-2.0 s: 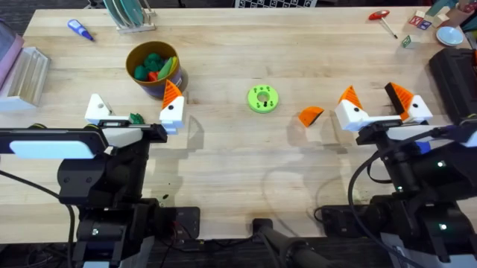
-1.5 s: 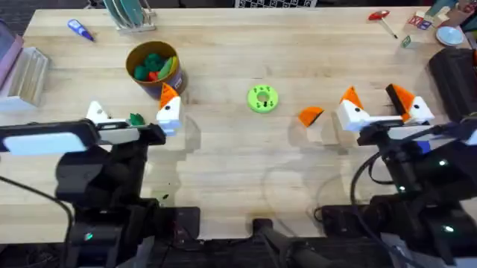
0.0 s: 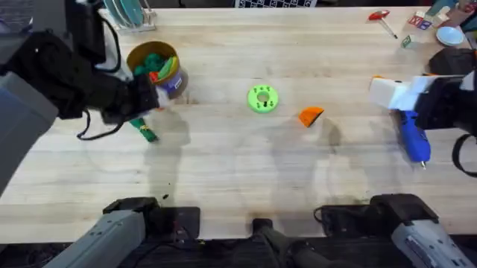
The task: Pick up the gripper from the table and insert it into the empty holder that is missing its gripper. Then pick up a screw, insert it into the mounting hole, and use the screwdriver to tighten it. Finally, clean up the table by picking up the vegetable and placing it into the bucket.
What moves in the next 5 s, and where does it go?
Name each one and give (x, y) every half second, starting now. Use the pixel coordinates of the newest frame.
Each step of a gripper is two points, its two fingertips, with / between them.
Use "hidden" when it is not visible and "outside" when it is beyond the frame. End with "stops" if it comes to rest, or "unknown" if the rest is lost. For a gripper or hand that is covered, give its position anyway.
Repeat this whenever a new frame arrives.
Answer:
robot's left gripper: (160, 107)/(162, 107) (220, 62)/(255, 73) (247, 45)/(283, 61) outside/(297, 29) (260, 55)/(291, 97) (232, 78)/(267, 117) (226, 96)/(259, 133) (234, 111)/(261, 147) stops
robot's right gripper: (377, 81)/(421, 80) (376, 83)/(420, 81) (376, 83)/(420, 81) (376, 83)/(420, 81) (376, 83)/(420, 81) (376, 83)/(420, 81) (376, 83)/(420, 81) (376, 83)/(420, 81) (376, 83)/(420, 81) (376, 83)/(420, 81) (345, 98)/(382, 91)

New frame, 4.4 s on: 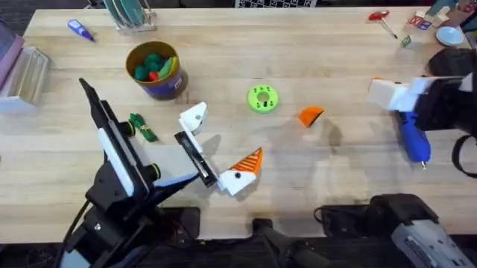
orange gripper finger piece: (311, 115) (311, 115) (311, 115) (311, 115) (311, 115) (314, 111) (323, 80) (281, 77) (251, 104) (232, 115) (226, 120)
robot's right gripper: (376, 83)/(420, 81) (357, 92)/(396, 88) (311, 121)/(338, 107) (305, 121)/(327, 110) (310, 117)/(321, 112) (320, 111)/(320, 111) (354, 73)/(354, 73) (291, 86)/(291, 86) (260, 104)/(260, 104) (252, 111)/(252, 111) (247, 115)/(247, 115)

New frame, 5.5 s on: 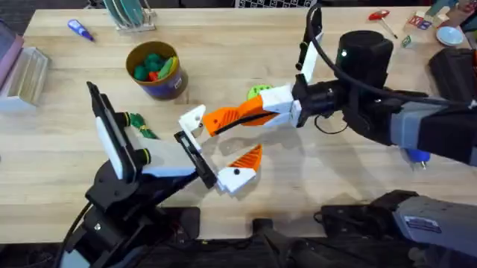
orange gripper finger piece: (220, 120) (215, 117) (206, 116) (200, 115) (199, 115) (202, 115) (206, 116) (211, 117) stops
robot's left gripper: (234, 113)/(262, 145) (233, 113)/(261, 144) (229, 110)/(258, 140) (225, 108)/(256, 135) (224, 107)/(255, 134) (225, 107)/(255, 134) (225, 108)/(255, 135) (232, 112)/(261, 143) stops
robot's right gripper: (241, 115)/(241, 115) (234, 114)/(234, 114) (222, 109)/(222, 109) (210, 106)/(210, 106) (209, 106)/(209, 106) (210, 106)/(210, 107) (209, 106)/(211, 108) (204, 102)/(213, 115) (219, 73)/(226, 87) (244, 38)/(256, 57) (258, 67)/(289, 61)

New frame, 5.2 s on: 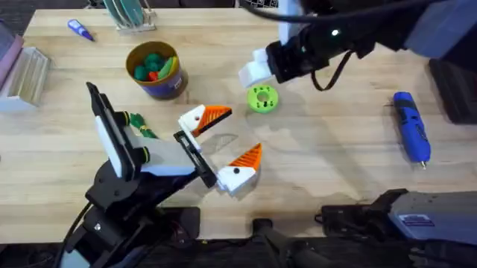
small black screw: (265, 103) (265, 103) (265, 103) hidden hidden hidden (258, 104) (237, 97) (217, 90) hidden hidden
robot's right gripper: (251, 80)/(282, 69) (258, 103)/(278, 95) (256, 103)/(270, 98) (258, 107)/(268, 103) (261, 106)/(267, 103) (265, 103)/(265, 103) (269, 93)/(269, 93) (262, 67)/(262, 67) (221, 81)/(221, 81) (200, 101)/(200, 101) (200, 107)/(200, 107)

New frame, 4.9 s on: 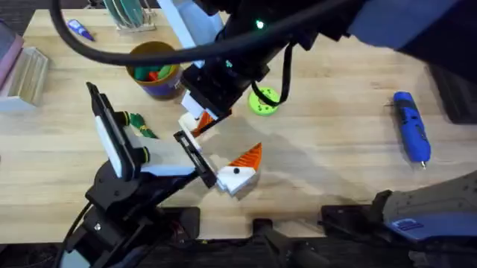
orange gripper finger piece: (212, 117) (212, 117) (212, 117) (212, 117) (212, 117) (212, 117) (212, 117) (212, 117) (212, 117) (216, 121) (222, 127)
small black screw: hidden hidden hidden hidden hidden hidden hidden (195, 115) (196, 117) (200, 122) (205, 129)
robot's left gripper: (233, 113)/(261, 144) (233, 113)/(261, 144) (233, 113)/(261, 144) (233, 113)/(261, 144) (233, 113)/(261, 144) (233, 113)/(261, 144) (233, 113)/(261, 144) (233, 113)/(261, 144) (233, 113)/(261, 144) (233, 113)/(261, 144) (247, 128)/(247, 128)
robot's right gripper: (200, 107)/(200, 107) (199, 108)/(199, 108) (198, 113)/(198, 113) (197, 112)/(197, 112) (197, 112)/(197, 112) (190, 119)/(203, 106) (186, 121)/(216, 94) (228, 79)/(264, 59) (288, 102)/(317, 91) (293, 144)/(307, 117) (296, 155)/(305, 118)

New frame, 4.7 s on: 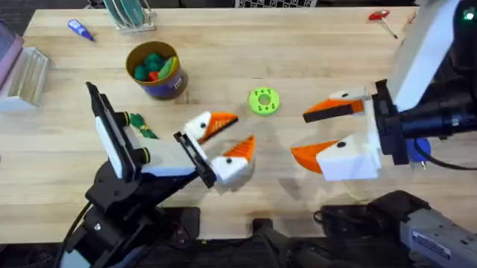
orange gripper finger piece: (219, 124) (224, 129) stops
small black screw: (203, 125) (207, 132) stops
blue electric screwdriver: (412, 129) (412, 129) (412, 129) (412, 129) (412, 129) (412, 129) (412, 129) (412, 129) (408, 125) (403, 116) (397, 107)
robot's left gripper: (239, 119)/(255, 137) (247, 128)/(247, 128) stops
robot's right gripper: (296, 153)/(306, 119) (296, 155)/(305, 117) (297, 138)/(316, 109) (349, 94)/(387, 93) (401, 89)/(445, 97) (395, 107)/(435, 103) (397, 117)/(434, 115) (387, 117)/(418, 117) (395, 116)/(409, 116) (402, 115)/(402, 115) (397, 95)/(397, 95)

